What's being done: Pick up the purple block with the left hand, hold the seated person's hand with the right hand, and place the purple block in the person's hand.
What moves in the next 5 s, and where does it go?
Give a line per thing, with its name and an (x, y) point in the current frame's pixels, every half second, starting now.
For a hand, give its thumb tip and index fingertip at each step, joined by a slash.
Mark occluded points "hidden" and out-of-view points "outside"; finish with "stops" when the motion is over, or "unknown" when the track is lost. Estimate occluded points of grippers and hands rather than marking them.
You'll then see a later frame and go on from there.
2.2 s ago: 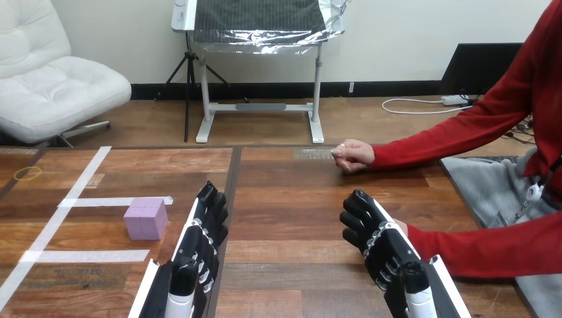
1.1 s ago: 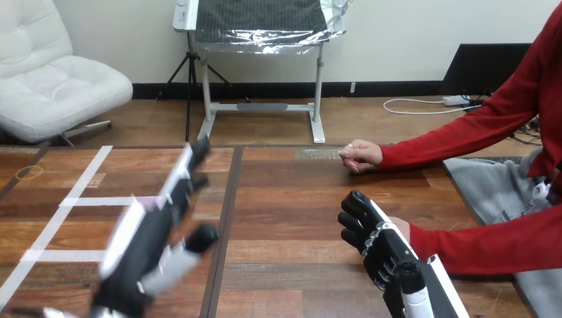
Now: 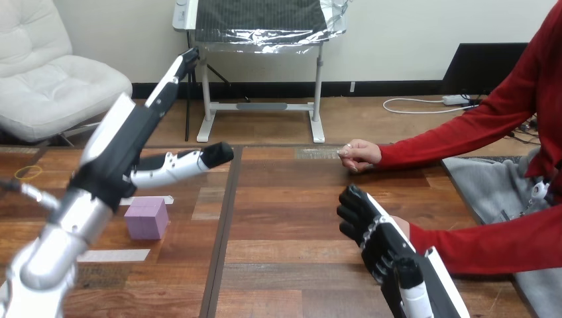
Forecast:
left robot hand: (231, 151)/(197, 50) (228, 162)/(201, 72) (226, 175)/(205, 96) (218, 194)/(203, 124) (204, 209)/(192, 142) (190, 224)/(179, 155) (176, 240)/(169, 169) (163, 251)/(163, 182) (153, 259)/(159, 193) (152, 257)/(162, 197) (160, 246)/(168, 198)

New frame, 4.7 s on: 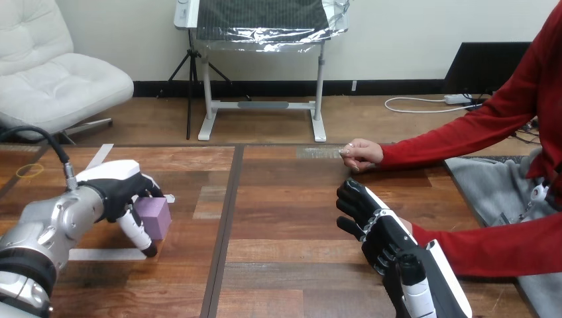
purple block: (149, 219) (156, 220) (163, 221) (163, 221) (164, 222) (169, 218) (174, 213) (182, 204) (190, 197) (198, 191) (206, 184)
left robot hand: (154, 255)/(163, 198) (164, 241)/(170, 199) (174, 229)/(175, 197) (175, 231)/(174, 198) (177, 231)/(174, 199) (181, 227)/(177, 195) (186, 222)/(181, 190) (192, 214)/(186, 182) (199, 207)/(194, 174) (208, 203)/(203, 169) (215, 196)/(210, 162)
right robot hand: (407, 256)/(346, 181) (407, 256)/(347, 181) (408, 256)/(348, 180) (410, 256)/(350, 179) (413, 251)/(354, 175) (423, 231)/(366, 157) (432, 211)/(380, 139) (434, 194)/(386, 126) (428, 178)/(395, 113) (413, 174)/(405, 106) (404, 190)/(412, 108)

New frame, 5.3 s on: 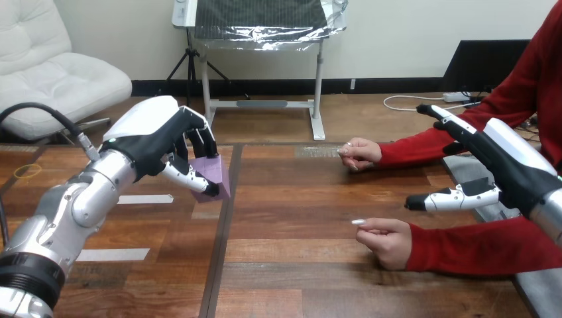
right robot hand: (406, 204)/(417, 108) (414, 217)/(413, 122) (424, 232)/(416, 145) (431, 253)/(421, 170) (434, 269)/(423, 192) (442, 276)/(429, 209) (445, 276)/(434, 213) (444, 271)/(431, 212) (441, 267)/(428, 211) (437, 264)/(431, 210) (435, 262)/(433, 209)
human hand on the right: (353, 222)/(359, 234) (350, 223)/(356, 234) (350, 224)/(356, 234) (349, 225)/(355, 235) (347, 225)/(354, 235) (347, 225)/(354, 235) (347, 225)/(354, 235) (345, 226)/(352, 236) (342, 228)/(350, 238) (339, 230)/(348, 239) (338, 231)/(346, 240)

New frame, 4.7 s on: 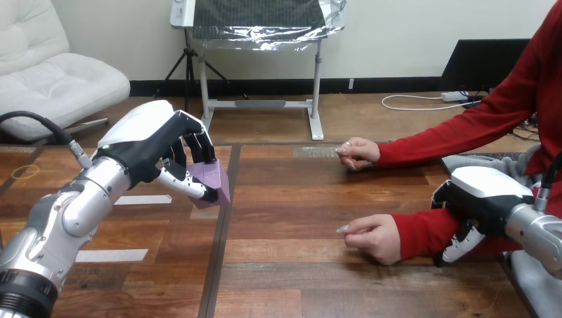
purple block: (209, 184) (211, 183) (212, 182) (211, 182) (219, 180) (243, 179) (270, 174) (291, 170) (300, 164) (306, 162) (307, 162)
left robot hand: (217, 197)/(212, 162) (219, 196)/(213, 162) (220, 195)/(214, 161) (219, 194)/(213, 161) (227, 192)/(220, 158) (251, 190)/(241, 157) (277, 185)/(267, 152) (299, 179)/(288, 147) (309, 174)/(297, 141) (313, 171)/(301, 140) (314, 172)/(303, 141)
right robot hand: (436, 263)/(433, 209) (434, 262)/(433, 208) (434, 262)/(433, 208) (428, 263)/(431, 207) (420, 254)/(429, 199) (409, 242)/(421, 187) (395, 230)/(407, 177) (382, 218)/(393, 165) (373, 209)/(385, 156) stops
human hand on the right: (338, 230)/(347, 240) (337, 231)/(346, 241) (337, 231)/(346, 241) (335, 231)/(344, 242) (330, 224)/(339, 237) (321, 198)/(324, 226) (317, 168)/(308, 217) (310, 146)/(290, 203) (304, 136)/(284, 185) (307, 135)/(289, 183) (309, 135)/(291, 184)

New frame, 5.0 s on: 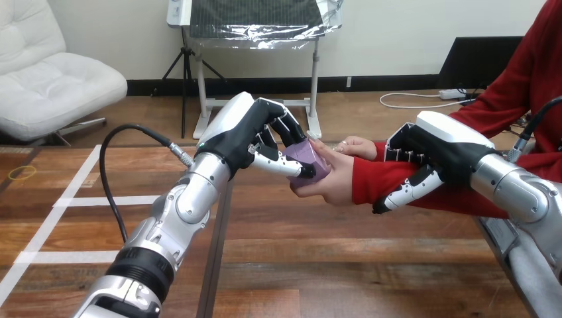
purple block: (307, 162) (309, 165) (313, 163) (319, 154) (316, 165) (326, 188) (337, 211) (346, 222) (350, 220) stops
left robot hand: (314, 172)/(303, 141) (314, 173)/(304, 143) (324, 163)/(312, 122) (330, 149)/(316, 118) (318, 140)/(312, 132) (304, 152)/(306, 147) (290, 165)/(300, 161) (273, 185)/(293, 180) (256, 217)/(283, 204) (240, 229)/(270, 213) (224, 230)/(255, 200)
right robot hand: (373, 209)/(386, 157) (372, 211)/(386, 159) (364, 207)/(378, 158) (354, 200)/(369, 153) (348, 206)/(362, 160) (358, 215)/(370, 171) (370, 224)/(379, 183) (380, 226)/(387, 181) (389, 207)/(390, 150) (406, 209)/(387, 130) (416, 230)/(376, 141)
human hand on the right: (309, 135)/(291, 184) (310, 140)/(292, 187) (317, 140)/(299, 184) (321, 128)/(302, 175) (321, 141)/(302, 184) (330, 162)/(312, 208) (340, 184)/(323, 234) (352, 194)/(331, 244) (358, 193)/(333, 240) stops

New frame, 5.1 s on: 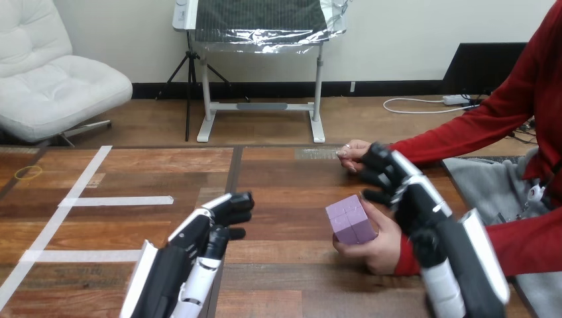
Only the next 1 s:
left robot hand: (220, 229)/(252, 197) (213, 226)/(226, 174) (207, 218)/(207, 151)
right robot hand: (418, 235)/(373, 145) (400, 258)/(346, 170) (387, 273)/(323, 191)

